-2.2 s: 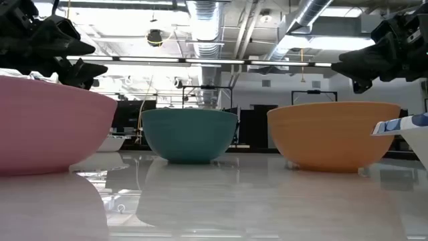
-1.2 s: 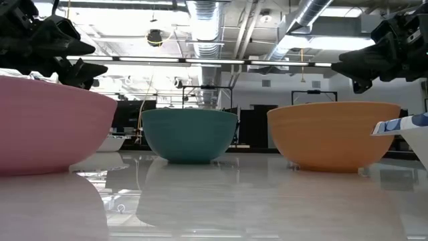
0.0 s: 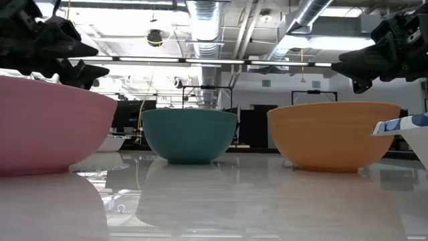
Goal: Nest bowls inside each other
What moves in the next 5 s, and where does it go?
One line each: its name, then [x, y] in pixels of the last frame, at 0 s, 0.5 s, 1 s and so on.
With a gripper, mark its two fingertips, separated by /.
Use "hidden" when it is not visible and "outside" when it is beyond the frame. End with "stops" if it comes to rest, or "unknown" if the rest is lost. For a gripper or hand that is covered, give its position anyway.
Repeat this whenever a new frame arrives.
robot's left gripper: [108, 70]/[98, 53] [114, 77]/[111, 60] [115, 78]/[114, 62] [114, 30]/[109, 9] [119, 17]/outside [119, 6]/outside [108, 18]/[114, 8] [117, 28]/[119, 18] [107, 42]/[109, 29] [106, 52]/[108, 39] [106, 52]/[109, 41]
robot's right gripper: [334, 69]/[326, 77] [328, 74]/[322, 80] [327, 69]/[324, 83] [320, 72]/[321, 86] [325, 40]/[323, 55] [324, 4]/[323, 17] [325, 65]/[329, 67] [317, 95]/[320, 94] [310, 111]/[314, 109] [311, 135]/[315, 131] [311, 145]/[315, 141]

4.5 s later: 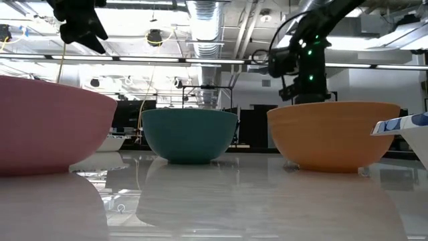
white paper bowl: hidden hidden hidden hidden hidden hidden [296, 87] [299, 23] [347, 22] [377, 48] [394, 73]
robot's left gripper: [106, 52]/[108, 40] [106, 52]/[109, 41] [106, 53]/[110, 44] [106, 53]/[112, 43] [106, 53]/[111, 43] [106, 54]/[111, 43] [106, 54]/[112, 45] stops
robot's right gripper: [311, 137]/[315, 132] [311, 144]/[314, 141] [310, 125]/[310, 124] [321, 109]/[323, 108] [311, 147]/[315, 139] [314, 147]/[314, 147] [300, 96]/[300, 96] outside outside outside outside

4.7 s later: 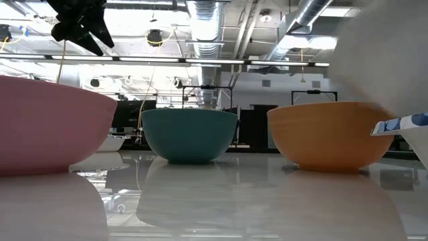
blue-patterned paper bowl: [413, 134] [411, 137] [409, 140] stops
white paper bowl: [388, 62] [399, 81] [403, 100] [401, 113] [404, 119] stops
robot's left gripper: [104, 54]/[114, 47] [104, 54]/[114, 48] [103, 54]/[114, 48] [103, 54]/[114, 48] [105, 55]/[113, 46] [100, 88]/[105, 89] [109, 107]/[113, 110] [94, 129]/[97, 137] [93, 132]/[96, 139] [95, 139]/[95, 139] [108, 122]/[109, 124]
robot's right gripper: outside outside outside outside outside outside outside outside outside outside/[422, 28] outside/[398, 41]

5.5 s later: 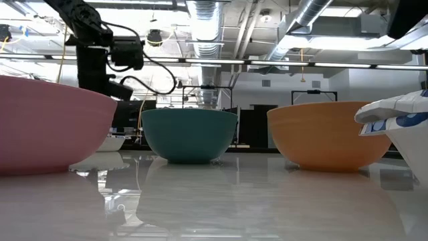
blue-patterned paper bowl: [103, 143] [104, 138] [114, 122] [132, 94] [159, 50] [178, 24] [176, 29] [179, 37] [183, 45] [196, 50] [222, 49]
robot's left gripper: [96, 130]/[97, 138] [94, 140]/[94, 142] [101, 127]/[101, 127] [125, 79]/[125, 79] [151, 40]/[151, 40] [165, 16]/[165, 16] [165, 16]/[165, 16] [166, 17]/[166, 17] [168, 18]/[168, 19] [167, 11]/[168, 16] outside
robot's right gripper: outside/[392, 44] [404, 40]/[370, 51] [376, 53]/[370, 62] [306, 5]/[319, 20] outside outside/[234, 2] outside/[203, 15] [200, 4]/[204, 18] [200, 19]/[200, 20] [213, 38]/[213, 39] outside

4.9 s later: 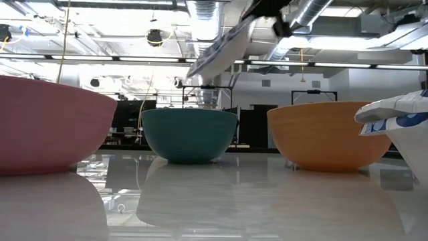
blue-patterned paper bowl: [408, 143] [408, 143] [408, 143] [408, 143] [408, 143] [407, 144] [405, 145] [403, 147] [397, 150] stops
white paper bowl: [404, 119] [404, 119] [404, 119] [404, 119] [404, 119] [403, 119] [400, 120] [397, 121] [391, 121] stops
blue-patterned paper bowl: [222, 49] hidden hidden [399, 10] [400, 35] [400, 65] [397, 82] [393, 98] [390, 95] stops
robot's left gripper: outside outside outside outside outside [134, 1]/outside [135, 1]/outside [137, 2]/[144, 0] [137, 2]/[144, 0] [144, 2]/outside [127, 19]/[124, 3]
robot's right gripper: [240, 23]/[240, 23] outside outside outside outside outside outside outside outside [401, 37]/[423, 70] outside/[335, 31]

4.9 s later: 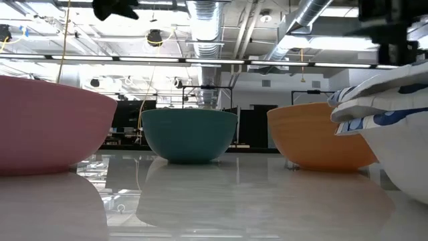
blue plastic bowl: hidden hidden hidden hidden hidden hidden hidden [100, 19] [164, 24] [220, 36] [231, 43]
robot's left gripper: [140, 17]/[140, 6] [21, 28]/[2, 1] outside outside outside outside outside [1, 29]/[1, 29] [156, 33]/[156, 33] [207, 36]/[207, 36] [203, 49]/[203, 49]
robot's right gripper: [341, 5]/[342, 37] [324, 16]/[324, 44] [325, 31]/[327, 57] [325, 31]/[327, 57] [325, 31]/[327, 57] [326, 30]/[329, 57] [328, 37]/[331, 63] [317, 47]/[323, 68] [305, 37]/[309, 55] [276, 18]/[280, 24] [261, 27]/[268, 29]

